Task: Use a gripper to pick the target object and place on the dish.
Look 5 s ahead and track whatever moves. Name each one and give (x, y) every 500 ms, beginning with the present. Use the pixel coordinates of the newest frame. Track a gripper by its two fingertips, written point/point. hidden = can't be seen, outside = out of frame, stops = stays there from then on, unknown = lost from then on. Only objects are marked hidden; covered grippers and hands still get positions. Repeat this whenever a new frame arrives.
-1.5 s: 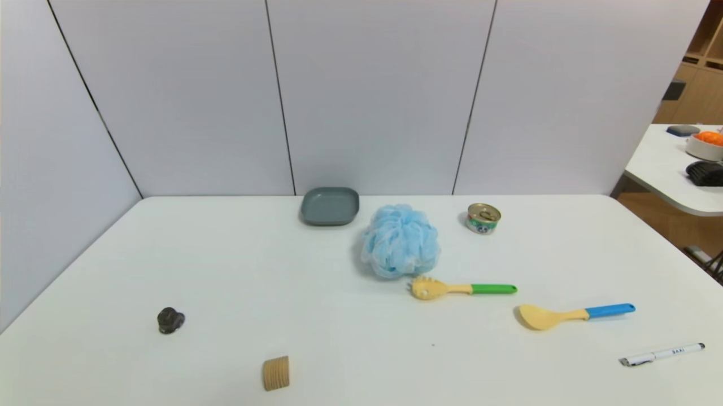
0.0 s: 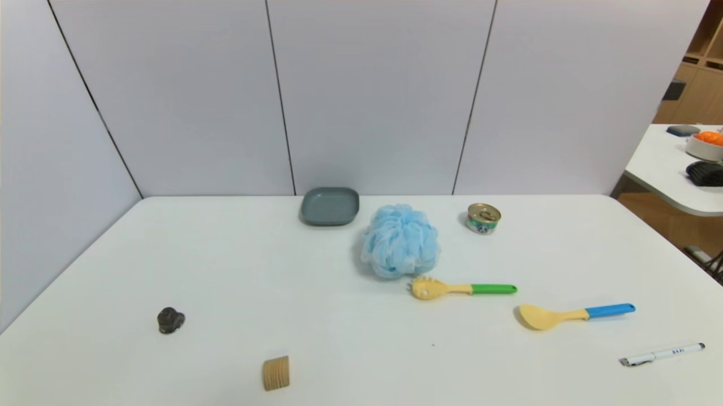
light blue bath pouf: (400, 240) (400, 240) (400, 240) (400, 240) (401, 240) (406, 240) (414, 238) (417, 237) (405, 230) (374, 213) (343, 196)
robot's left gripper: outside outside/(69, 320) (203, 193)/(248, 239) (361, 188)/(394, 234) (391, 196)/(424, 237) (396, 213)/(428, 250) (397, 219)/(428, 255) (404, 227)/(420, 246) (394, 213)/(405, 225) (340, 176)/(349, 184) (316, 171)/(324, 178)

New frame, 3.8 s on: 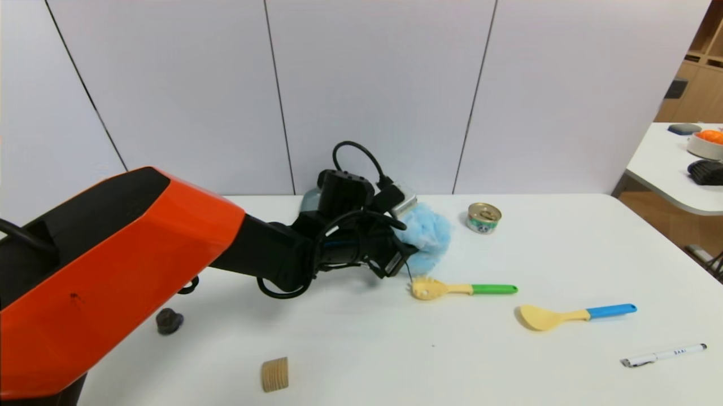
light blue bath pouf: (418, 237) (387, 220) (356, 203) (327, 187) (328, 190) (329, 187) (329, 189) stops
robot's left gripper: (405, 224)/(416, 237) (364, 190)/(374, 199) (318, 166)/(327, 173) (316, 180)/(323, 185) (317, 180)/(324, 185) (318, 180)/(324, 184) (317, 180)/(326, 186) (310, 178)/(332, 195) (292, 180)/(321, 203) (242, 186)/(282, 216) (75, 219)/(140, 262)

